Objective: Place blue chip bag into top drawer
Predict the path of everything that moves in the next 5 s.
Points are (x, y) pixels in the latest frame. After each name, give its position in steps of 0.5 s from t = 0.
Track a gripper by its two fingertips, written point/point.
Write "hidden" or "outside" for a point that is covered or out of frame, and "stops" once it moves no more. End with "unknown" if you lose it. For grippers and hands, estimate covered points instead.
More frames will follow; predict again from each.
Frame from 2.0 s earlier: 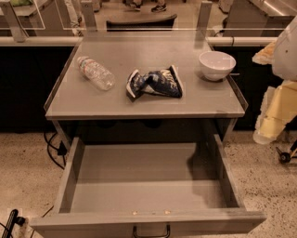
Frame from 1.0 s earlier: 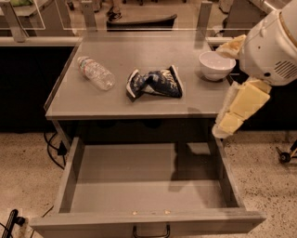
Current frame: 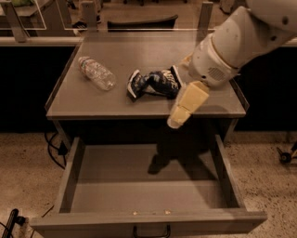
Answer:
blue chip bag: (155, 83) (155, 83) (155, 83) (155, 83) (155, 83) (155, 83) (155, 84) (154, 85) (152, 86) (151, 87) (150, 87)
yellow two-finger gripper: (173, 125)/(178, 66) (165, 122)/(170, 69) (164, 124)/(170, 70) (159, 117)/(167, 67) (155, 108)/(166, 59) (151, 109)/(161, 63) (146, 111)/(156, 66) (146, 107)/(155, 70) (147, 101)/(153, 74) (148, 95)/(152, 78) (148, 93)/(151, 79)

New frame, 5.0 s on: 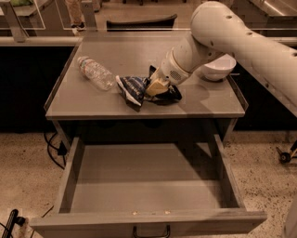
blue chip bag: (150, 87) (154, 86) (162, 85) (170, 95) (171, 106) (166, 135) (162, 163) (159, 165) (156, 168) (158, 165) (157, 162)
yellow two-finger gripper: (148, 93)/(151, 79) (153, 91)/(157, 76) (161, 88)/(166, 73) (168, 98)/(174, 83) (168, 110)/(174, 94) (165, 139)/(170, 125) (161, 169)/(166, 155) (158, 170)/(163, 157) (154, 171)/(159, 159) (156, 167)/(161, 156) (155, 163)/(160, 153)

